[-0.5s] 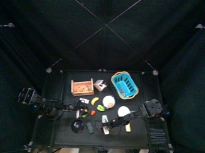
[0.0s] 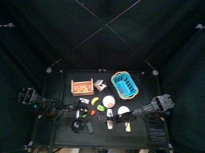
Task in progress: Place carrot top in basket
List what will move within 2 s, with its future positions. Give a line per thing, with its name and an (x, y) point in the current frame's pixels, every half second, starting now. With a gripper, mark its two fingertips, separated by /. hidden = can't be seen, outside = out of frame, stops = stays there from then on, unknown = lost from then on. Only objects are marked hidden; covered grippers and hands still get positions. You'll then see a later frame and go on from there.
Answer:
orange carrot top: (100, 118) (111, 98) (125, 87) (123, 91) (123, 93)
robot's right gripper: (101, 122)/(101, 116) (110, 101)/(112, 96) (123, 89)/(127, 86) (123, 91)/(127, 87) (123, 92)/(127, 88)

